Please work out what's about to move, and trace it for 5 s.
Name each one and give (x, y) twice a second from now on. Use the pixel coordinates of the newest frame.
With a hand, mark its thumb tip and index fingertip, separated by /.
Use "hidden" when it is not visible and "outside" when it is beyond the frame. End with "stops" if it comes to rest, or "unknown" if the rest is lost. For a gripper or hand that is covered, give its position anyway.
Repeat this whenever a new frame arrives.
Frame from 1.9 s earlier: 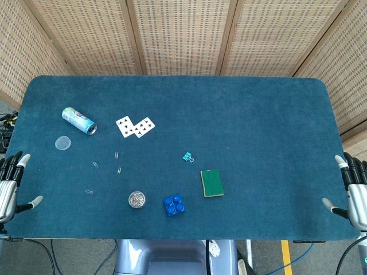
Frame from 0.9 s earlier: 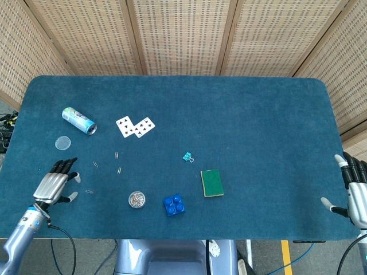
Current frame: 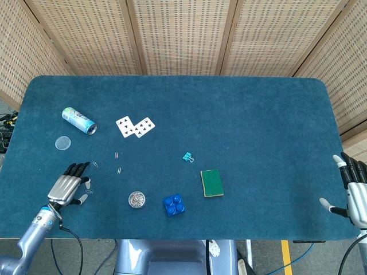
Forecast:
silver paper clip: (89, 192) (89, 192) (89, 192) (90, 193) (90, 192) (93, 190) (120, 195) (132, 198) (136, 199) stops
left robot hand: (87, 195)/(88, 188) (86, 192)/(87, 189) (88, 193)/(88, 191) (89, 194)/(89, 192) (88, 193)/(89, 191) (90, 191)/(92, 188) (117, 194)/(118, 192) (130, 198)/(131, 195) (131, 206)/(140, 189) (107, 180)/(110, 171) (90, 168)/(92, 161)

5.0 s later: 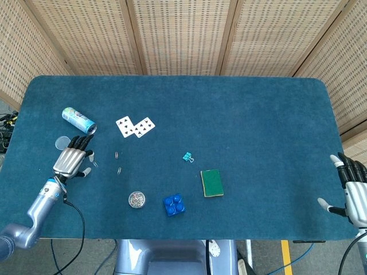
silver paper clip: (95, 164) (95, 164) (95, 165) (96, 165) (97, 165) (97, 165) (109, 171) (125, 194) (134, 200) stops
left robot hand: (90, 168)/(92, 161) (92, 168)/(94, 162) (93, 165)/(94, 161) (94, 166)/(96, 162) (96, 166)/(97, 164) (96, 166)/(97, 164) (107, 172)/(108, 169) (123, 194)/(125, 191) (132, 200)/(134, 197) (132, 196)/(138, 189) (120, 180)/(128, 176)

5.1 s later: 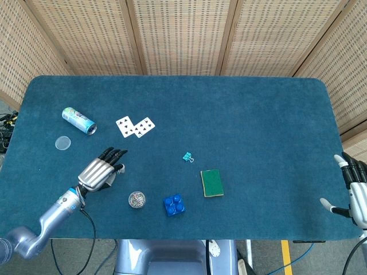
left robot hand: (115, 174)/(123, 172) (114, 167)/(121, 166) (119, 169)/(124, 168) (114, 171)/(119, 170) (108, 171)/(114, 171) (107, 170)/(111, 167) (111, 175)/(114, 169) (113, 175)/(116, 169) stops

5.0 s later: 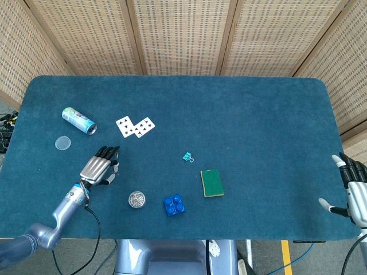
pale green paper clip: (115, 172) (115, 172) (115, 172) (116, 171) (124, 183) (131, 200) (135, 200) stops
left robot hand: (115, 174)/(116, 172) (115, 173)/(116, 171) (114, 172)/(115, 171) (114, 170)/(116, 168) (123, 182)/(125, 180) (128, 199)/(131, 198) (133, 200)/(136, 197) (133, 201)/(138, 196) (131, 198)/(137, 191) (99, 195)/(98, 175) (47, 194)/(34, 153)

